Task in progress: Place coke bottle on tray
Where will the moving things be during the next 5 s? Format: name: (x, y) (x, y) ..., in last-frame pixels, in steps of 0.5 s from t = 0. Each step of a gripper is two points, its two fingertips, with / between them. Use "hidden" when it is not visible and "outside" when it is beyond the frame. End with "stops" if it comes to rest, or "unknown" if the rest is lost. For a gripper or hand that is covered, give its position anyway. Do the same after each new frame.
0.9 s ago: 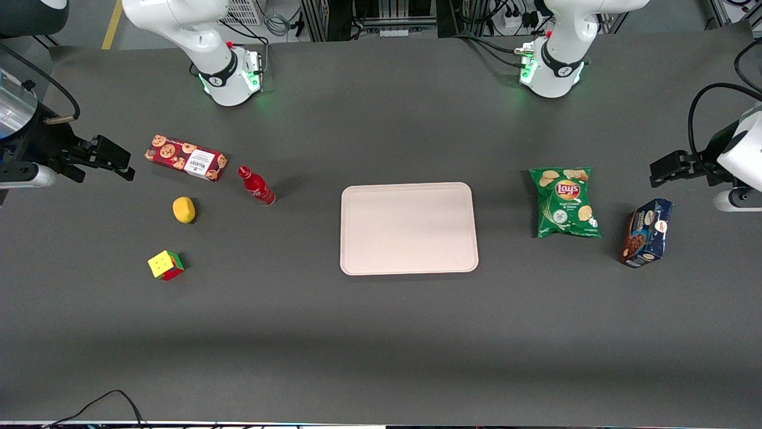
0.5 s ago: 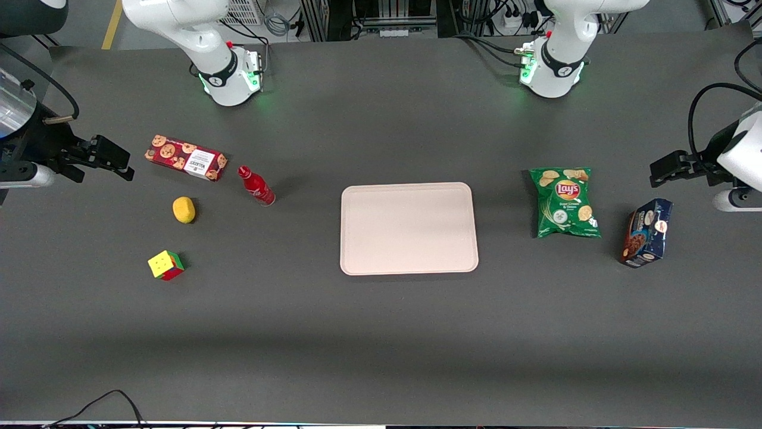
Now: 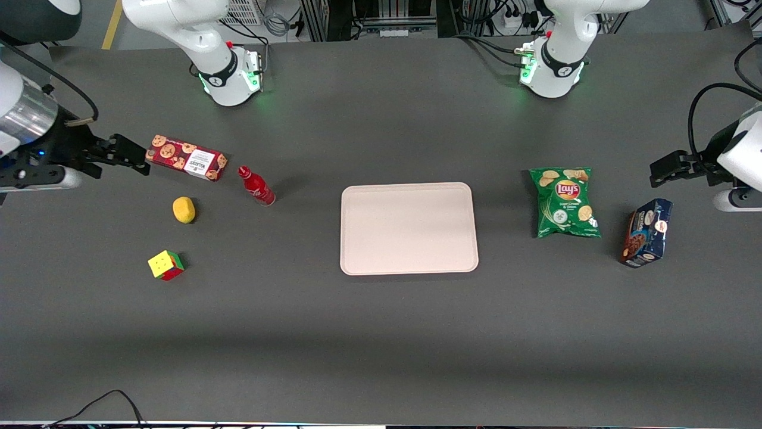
gripper: (102, 174)/(147, 171) (166, 170)/(206, 164) (210, 171)/(246, 166) (226, 174)/(260, 168) (230, 173)/(263, 167) (230, 173)/(263, 167) (234, 175)/(266, 169) (237, 176)/(266, 171) (247, 176)/(258, 174) (246, 174)/(257, 172) (231, 168)/(244, 166)

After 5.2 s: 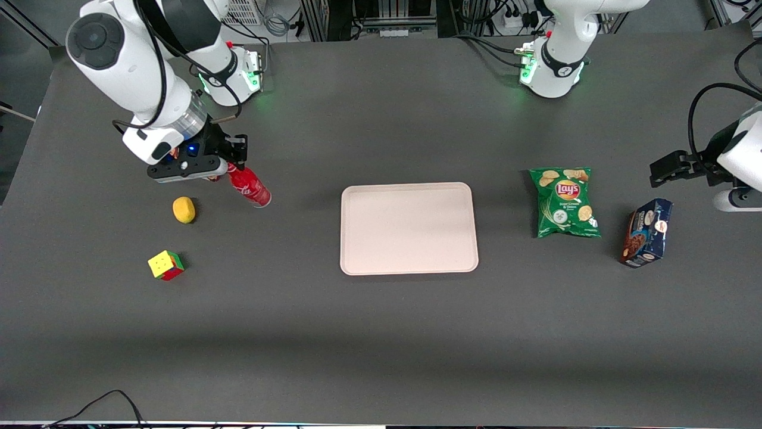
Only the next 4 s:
red coke bottle: (248, 185) (286, 197) (311, 209) (337, 221) (358, 231) stops
gripper: (228, 168)/(242, 166) (268, 180)/(283, 179) (330, 199)/(344, 200) (356, 222)/(368, 223) (353, 223)/(365, 224) (344, 222)/(372, 224) (302, 229)/(340, 235) (211, 218)/(251, 223) (120, 206)/(159, 207)

